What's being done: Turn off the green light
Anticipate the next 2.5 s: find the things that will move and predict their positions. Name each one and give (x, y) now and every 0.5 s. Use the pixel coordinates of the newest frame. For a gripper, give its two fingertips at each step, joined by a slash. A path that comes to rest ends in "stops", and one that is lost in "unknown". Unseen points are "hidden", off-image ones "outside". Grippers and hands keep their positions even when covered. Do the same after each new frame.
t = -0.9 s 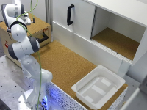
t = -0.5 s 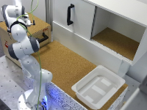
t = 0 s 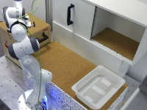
gripper: (20, 30)/(20, 30) (20, 30)/(20, 30) (18, 28)/(18, 28) (18, 27)/(18, 27) (23, 26)/(15, 27) (29, 27)/(21, 26)

